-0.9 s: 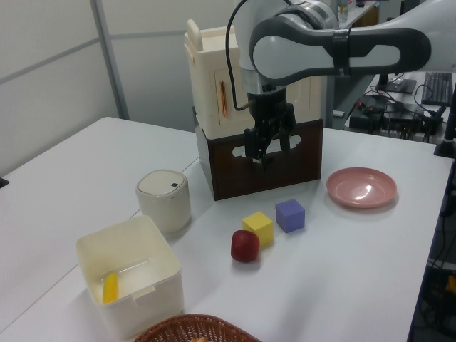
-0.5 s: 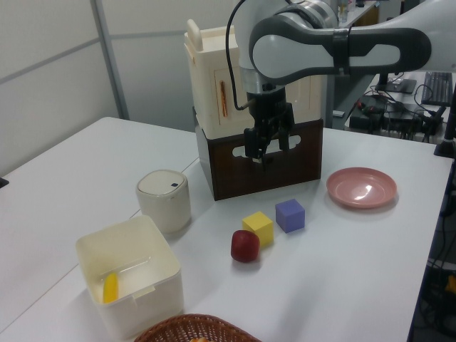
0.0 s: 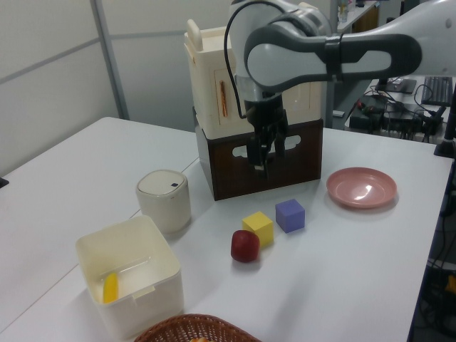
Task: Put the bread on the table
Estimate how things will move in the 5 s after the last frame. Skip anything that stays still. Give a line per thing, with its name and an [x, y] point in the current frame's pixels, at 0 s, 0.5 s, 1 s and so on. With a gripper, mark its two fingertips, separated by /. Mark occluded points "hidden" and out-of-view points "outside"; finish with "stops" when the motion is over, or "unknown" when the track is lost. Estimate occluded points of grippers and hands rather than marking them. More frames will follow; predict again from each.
golden bread roll: [200, 341] [200, 341] [200, 341] [200, 341] [200, 341] [200, 341] [200, 341] hidden hidden hidden [217, 337]
red apple: [245, 246] [245, 246] [245, 246] [244, 247] [241, 251] [236, 258] [237, 267] hidden [237, 267] [237, 267] hidden
gripper: [281, 157]/[265, 177] [274, 185]/[261, 207] [265, 213]/[252, 235] [255, 232]/[241, 254] [253, 238]/[239, 260] [248, 241]/[233, 264] [227, 270]/[210, 299] [221, 328]/outside outside outside [227, 340]/outside

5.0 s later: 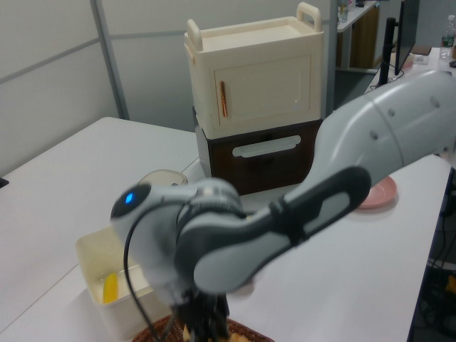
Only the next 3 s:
golden bread roll: [217, 338] [233, 277] [233, 273] [243, 246] [269, 228] [298, 265] [296, 273]
ridged bread loaf: hidden [217, 291] [222, 329] [224, 339] stops
brown wicker basket: [202, 336] [218, 332] [221, 329] stops
gripper: outside [238, 259]/[234, 270] [236, 265]/[232, 277] [243, 240]/[240, 251] [271, 194]/[266, 211] [279, 157]/[269, 180] [280, 138]/[265, 156]

